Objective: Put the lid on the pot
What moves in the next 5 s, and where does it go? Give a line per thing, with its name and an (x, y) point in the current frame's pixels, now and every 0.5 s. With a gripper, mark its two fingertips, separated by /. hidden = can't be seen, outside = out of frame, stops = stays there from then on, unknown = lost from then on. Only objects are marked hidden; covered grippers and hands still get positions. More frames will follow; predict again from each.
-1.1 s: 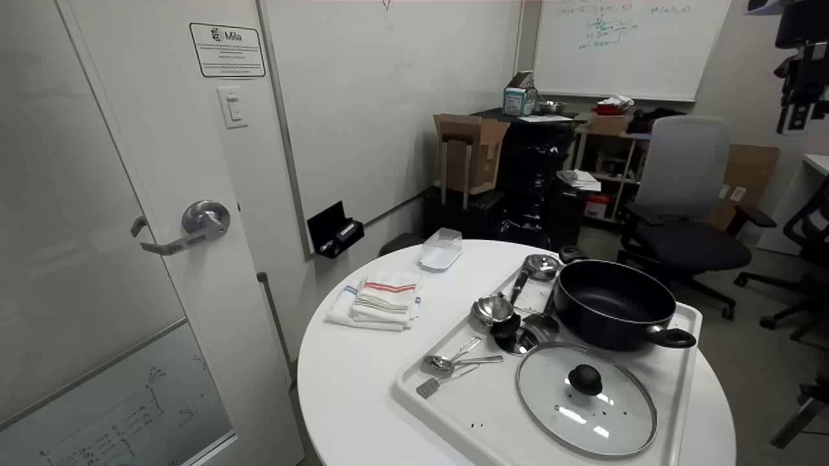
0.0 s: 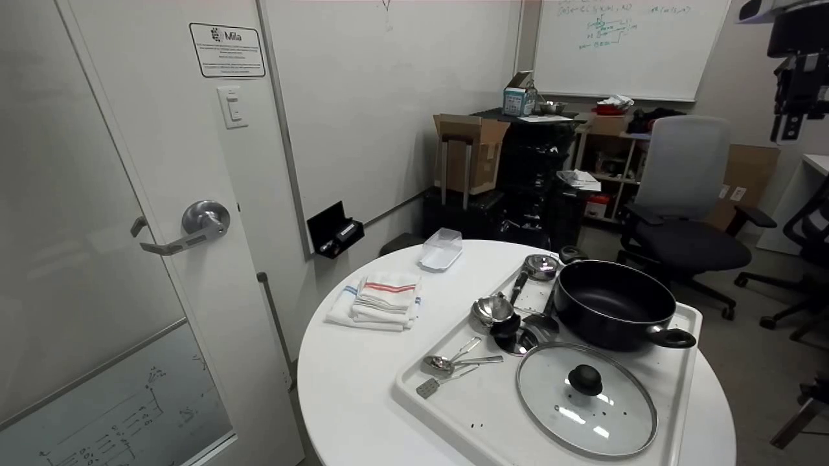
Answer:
glass lid with black knob: (586, 399) (586, 399) (586, 399) (586, 399) (586, 399) (586, 399) (585, 399) (585, 400) (589, 402) (596, 394) (596, 370)
gripper: (779, 141)/(784, 145) (737, 188)/(739, 202) (688, 242)/(691, 267) (655, 300)/(658, 334) (626, 333)/(627, 370) (601, 353)/(598, 390) (584, 365)/(579, 396) (578, 370)/(574, 389) (582, 374)/(578, 393) (588, 363)/(586, 382) (586, 340)/(584, 359)

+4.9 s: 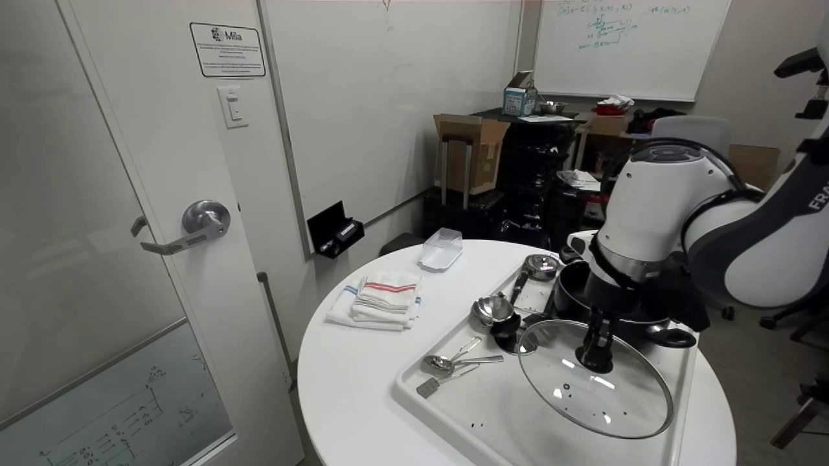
glass lid with black knob: (596, 378) (596, 349) (598, 312) (601, 288) (605, 287) (607, 285) (611, 284) (615, 284) (619, 285) stops
gripper: (587, 346)/(585, 365) (588, 319)/(585, 336) (594, 287)/(587, 300) (601, 265)/(590, 274) (607, 268)/(595, 277) (608, 264)/(595, 272) (615, 265)/(601, 273) (619, 268)/(606, 275) stops

